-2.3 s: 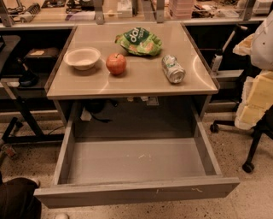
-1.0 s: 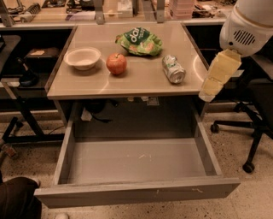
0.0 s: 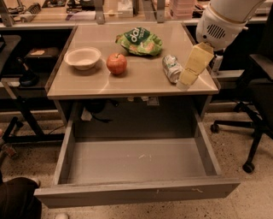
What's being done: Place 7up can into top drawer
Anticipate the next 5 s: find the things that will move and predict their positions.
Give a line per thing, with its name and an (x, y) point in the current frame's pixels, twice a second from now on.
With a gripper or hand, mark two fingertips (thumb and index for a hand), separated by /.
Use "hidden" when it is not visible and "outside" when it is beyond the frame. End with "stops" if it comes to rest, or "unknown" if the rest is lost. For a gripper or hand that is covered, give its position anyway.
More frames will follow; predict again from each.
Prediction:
robot gripper with yellow fingers: (182, 88)/(202, 50) (176, 81)/(197, 47) (170, 75)/(192, 44) (164, 71)/(188, 44) (160, 71)/(188, 49) (160, 71)/(187, 49) (159, 73)/(186, 52) (158, 76)/(184, 57) (157, 80)/(183, 62) (160, 82)/(183, 65) (164, 81)/(180, 67)
human hand: (1, 130)/(0, 135) (3, 129)/(1, 134) (4, 128)/(1, 133) (6, 127)/(1, 133) outside (14, 136)/(6, 138) (16, 139)/(8, 140) (19, 143)/(10, 143) (22, 148)/(13, 146) (7, 140)/(4, 143) outside

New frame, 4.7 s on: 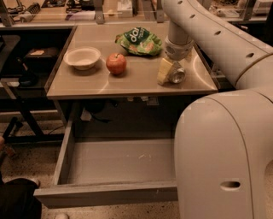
silver and green 7up can: (174, 69) (172, 68) (172, 66) (174, 67) (180, 70) (185, 74) (190, 79) (192, 85) (188, 95) (185, 104) (171, 123)
robot gripper with yellow fingers: (161, 83)/(183, 66) (165, 80)/(178, 68) (169, 78)/(177, 68) (171, 79)/(179, 69) (176, 83)/(185, 72) (181, 87)/(189, 77) (185, 92)/(194, 81) (186, 100)/(196, 87) (182, 109)/(192, 97) (178, 119)/(189, 106) (165, 138)/(176, 125)

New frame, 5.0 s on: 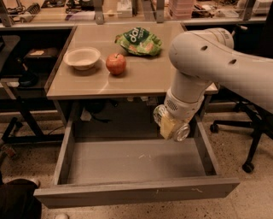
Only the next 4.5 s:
silver and green 7up can: (171, 123) (168, 128) (156, 144) (152, 148) (149, 151) (145, 152) (141, 154) stops
robot gripper with yellow fingers: (165, 138)/(176, 125) (162, 143)/(172, 131) (150, 159)/(160, 146) (146, 162)/(157, 150) (142, 164)/(153, 152) (138, 165)/(149, 154) (134, 166)/(146, 155) (133, 167)/(147, 155) stops

